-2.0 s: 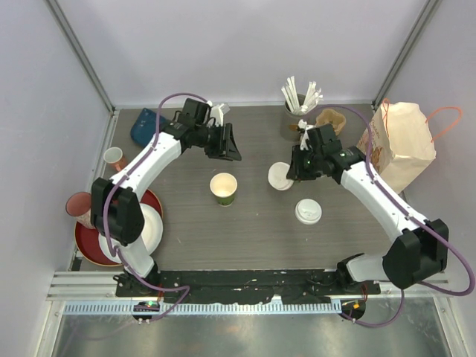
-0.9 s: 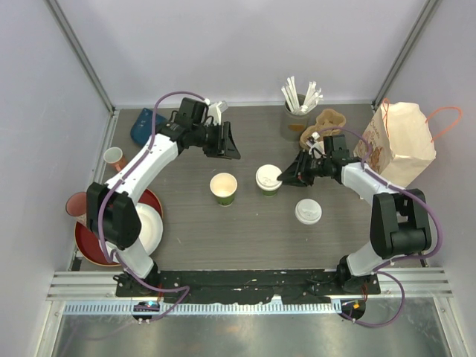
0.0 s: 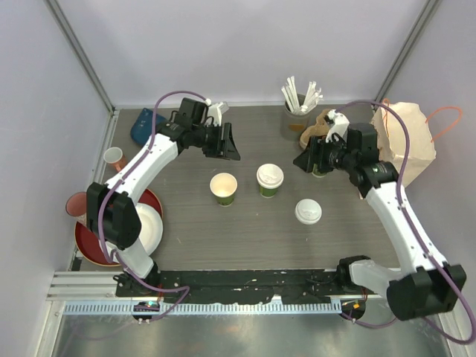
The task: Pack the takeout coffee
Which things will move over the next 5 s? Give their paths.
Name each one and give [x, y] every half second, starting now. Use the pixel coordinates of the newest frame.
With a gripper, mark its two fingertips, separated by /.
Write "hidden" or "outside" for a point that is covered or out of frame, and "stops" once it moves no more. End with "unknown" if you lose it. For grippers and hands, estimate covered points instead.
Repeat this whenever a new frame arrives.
white plastic lid: [308, 213] [308, 213] hidden hidden [307, 210] [305, 200] [302, 188] [294, 175] [285, 167] stops
white plastic lid: [308, 210] [308, 210] hidden hidden [307, 208] [304, 198] [300, 187] [291, 175] [282, 167] [277, 165] [272, 169]
robot's left gripper: [230, 157]/[240, 157] [215, 154]/[226, 157] [212, 153]/[223, 156] [213, 154]/[224, 156] [211, 153]/[222, 155] [208, 152]/[219, 154] [246, 175]/[254, 177] [271, 176]/[275, 179] [275, 178]/[277, 181] stops
robot's right gripper: [294, 162]/[308, 160] [297, 219]/[303, 208] [304, 222]/[308, 211] [307, 222]/[309, 213] [309, 218]/[309, 218] [304, 205]/[304, 204] [302, 196]/[302, 196] [293, 182]/[293, 181] [283, 172]/[283, 172] stops

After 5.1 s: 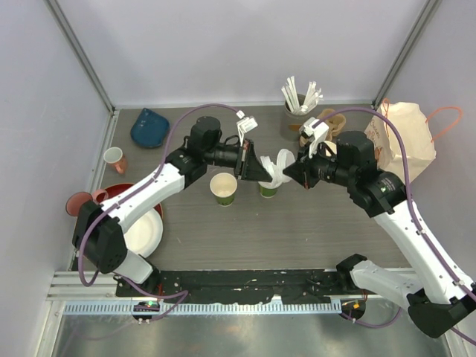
white plastic lid: [285, 165] [293, 162] [292, 165] [289, 165] [283, 161] [278, 158] [231, 166] [224, 173] [222, 178] [224, 180] [226, 183]
white plastic lid: [271, 170] [235, 132] [204, 130] [206, 145] [207, 150] [209, 156] [209, 157] hidden hidden hidden hidden
robot's left gripper: [271, 178]/[272, 178] [241, 139]/[241, 139] [207, 133]/[207, 133] [212, 150]/[212, 150] [207, 165]/[210, 163] [194, 167]/[201, 162] [182, 152]/[191, 151] [175, 158]/[184, 157] [175, 161]/[186, 160] stops
robot's right gripper: [285, 170]/[285, 170] [292, 168]/[292, 168] [291, 171]/[292, 171] [291, 175]/[292, 174] [291, 177]/[291, 177] [287, 172]/[287, 172] [228, 171]/[228, 171] [219, 182]/[219, 182] [225, 191]/[225, 191] [227, 191]/[227, 190] [229, 192]/[228, 191]

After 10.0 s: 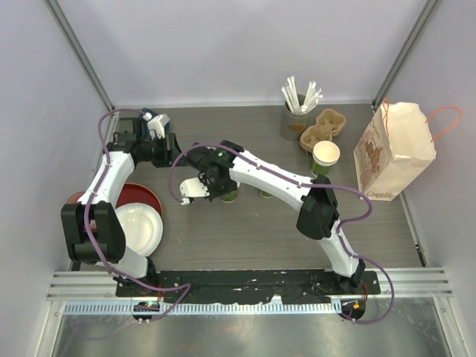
robot's left gripper: [179, 164]/[189, 163] [179, 164]/[189, 163] [179, 164]/[189, 163] [179, 164]/[189, 163] [180, 164]/[189, 163] [180, 164]/[189, 163] [180, 164]/[189, 163] [180, 164]/[190, 163] [181, 162]/[192, 161] [202, 167]/[209, 168] [205, 171]/[212, 172]
robot's right gripper: [229, 189]/[229, 189] [229, 188]/[229, 188] [229, 187]/[229, 187] [229, 187]/[229, 187] [230, 188]/[230, 188] [230, 188]/[230, 188] [230, 189]/[229, 187] [230, 193]/[227, 184] [220, 188]/[220, 163] [226, 180]/[232, 172] [225, 177]/[228, 174]

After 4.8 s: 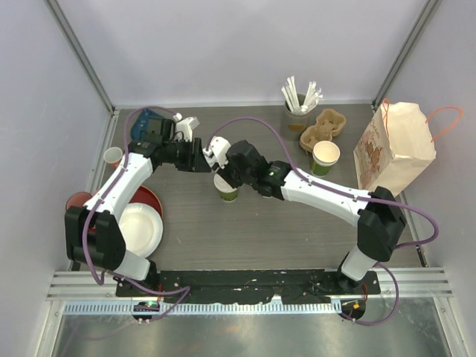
robot's right gripper: [224, 176]/[229, 169] [229, 182]/[231, 179] [219, 174]/[225, 164] [222, 189]/[224, 183] [219, 194]/[224, 181] [222, 183]/[225, 174] [226, 190]/[228, 183] [223, 197]/[228, 180] [226, 186]/[228, 177] stops

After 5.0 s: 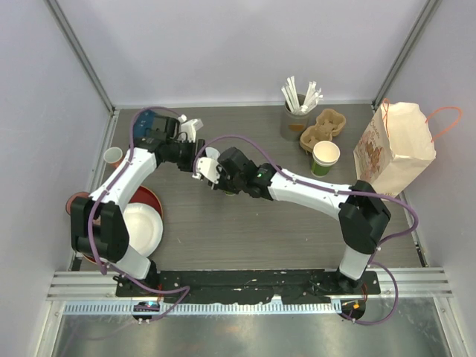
green paper cup: [229, 179] [233, 184] [230, 185] [225, 185] [223, 184] [222, 182] [221, 181] [221, 181] [214, 199] [201, 222] [204, 222]
white plastic lid: hidden [234, 185] [229, 184] [224, 183] [222, 182] [221, 179] [220, 179] [220, 179] [213, 197] [199, 221] [202, 219]
robot's left gripper: [206, 171]/[214, 172] [206, 168]/[214, 168] [205, 175]/[216, 175] [205, 177]/[215, 177] [205, 178]/[215, 178] [204, 179]/[215, 179] [200, 174]/[210, 174] [194, 165]/[205, 166] [182, 159]/[193, 160] [180, 165]/[191, 166] [183, 173]/[193, 173]
robot's right gripper: [225, 184]/[226, 179] [227, 190]/[229, 182] [229, 185]/[239, 166] [230, 193]/[237, 177] [227, 184]/[234, 170] [227, 181]/[231, 175] [228, 181]/[231, 176] [228, 178]/[232, 175] [222, 189]/[225, 187] [211, 219]/[214, 220] [216, 215]/[219, 217]

